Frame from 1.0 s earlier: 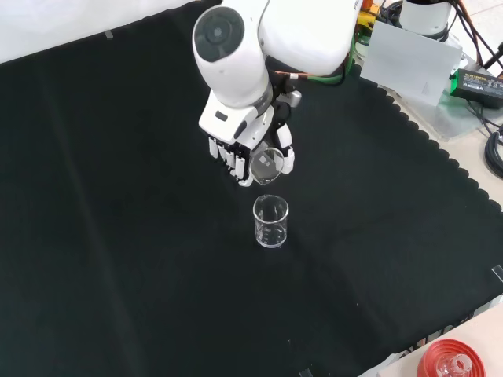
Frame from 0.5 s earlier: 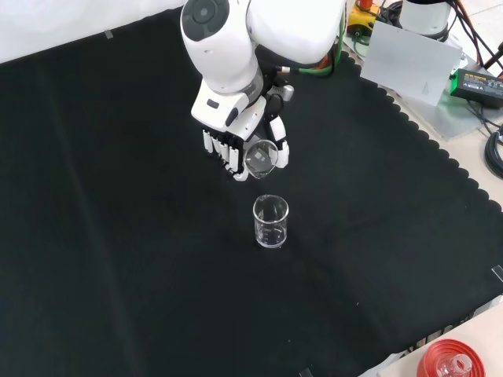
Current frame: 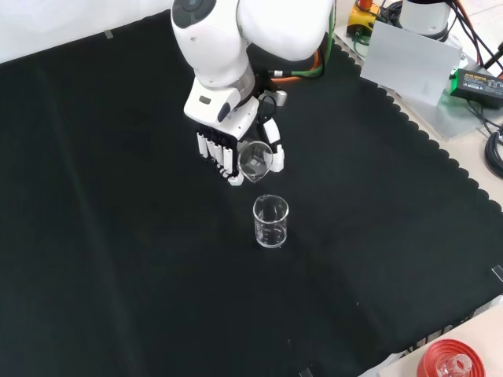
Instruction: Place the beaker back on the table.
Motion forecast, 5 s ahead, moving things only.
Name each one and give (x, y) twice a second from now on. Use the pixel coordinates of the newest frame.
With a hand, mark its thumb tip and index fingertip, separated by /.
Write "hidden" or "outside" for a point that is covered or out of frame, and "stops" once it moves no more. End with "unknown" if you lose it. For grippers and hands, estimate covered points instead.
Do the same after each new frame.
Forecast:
clear glass beaker: (255, 159) (248, 165) (240, 168) (233, 170) (231, 176) (229, 183) (228, 185) (227, 185) (227, 188) (225, 186) (223, 183)
white five-fingered robot hand: (276, 168)/(238, 182) (270, 174)/(233, 188) (263, 178)/(227, 192) (255, 181)/(220, 193) (254, 187)/(218, 199) (252, 193)/(216, 205) (251, 194)/(216, 206) (251, 194)/(216, 206) (251, 197)/(216, 208) (248, 195)/(213, 207) (246, 191)/(211, 203)

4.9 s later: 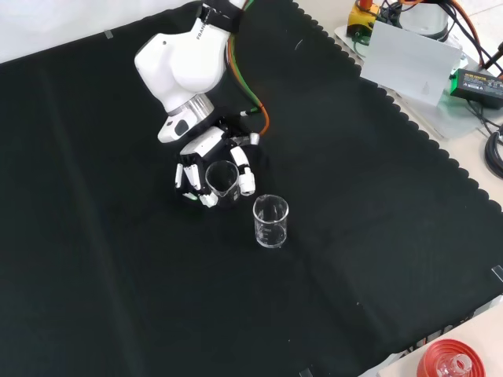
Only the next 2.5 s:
white five-fingered robot hand: (247, 192)/(212, 203) (244, 190)/(208, 200) (241, 187)/(202, 198) (240, 185)/(195, 196) (240, 173)/(193, 183) (245, 152)/(196, 159)

